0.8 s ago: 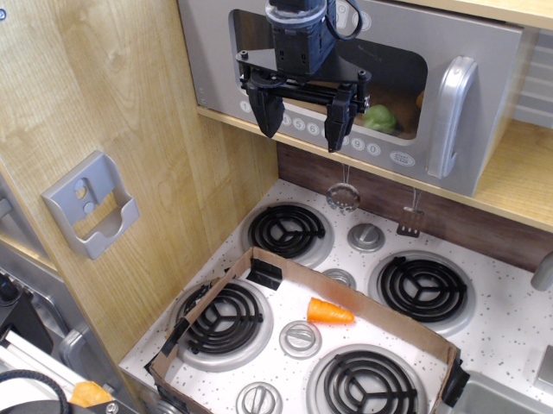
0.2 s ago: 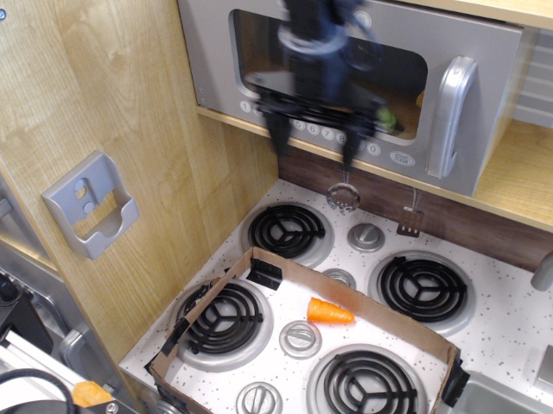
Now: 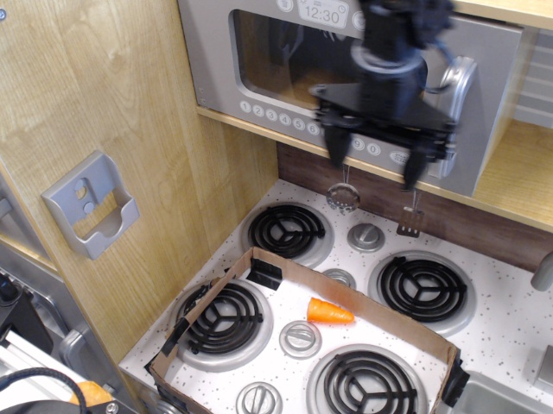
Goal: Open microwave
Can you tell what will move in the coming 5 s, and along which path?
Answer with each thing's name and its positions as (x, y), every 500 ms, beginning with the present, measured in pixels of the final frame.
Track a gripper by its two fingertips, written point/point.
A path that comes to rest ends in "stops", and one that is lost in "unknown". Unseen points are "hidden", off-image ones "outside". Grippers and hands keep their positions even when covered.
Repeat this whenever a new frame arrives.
grey microwave door: (346, 81) (346, 81) (346, 81) (344, 83) (338, 90) (324, 103) (316, 110) (319, 108) stops
black robot gripper: (337, 168)/(408, 190) (385, 133)/(460, 156) (396, 112)/(467, 136) (408, 114)/(461, 132) (403, 138)/(441, 147) (360, 169)/(410, 179) (346, 214)/(420, 222) (430, 224)/(488, 235) (546, 197)/(551, 217) (501, 185)/(551, 209) (416, 159)/(485, 181)

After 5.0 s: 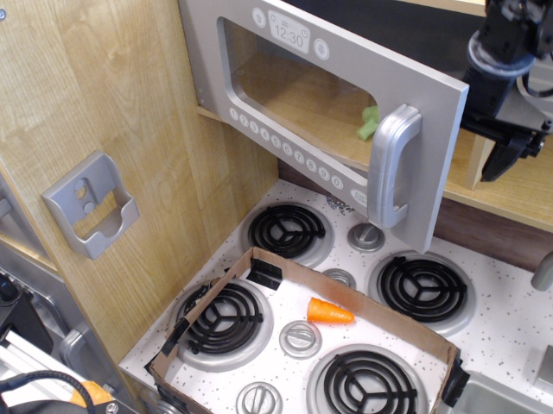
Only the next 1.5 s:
grey microwave door: (321, 107) (288, 130) (257, 143) (183, 160)
black robot gripper: (416, 159)/(485, 181) (376, 192)/(451, 214) (323, 223)/(402, 243) (219, 238)/(298, 252)

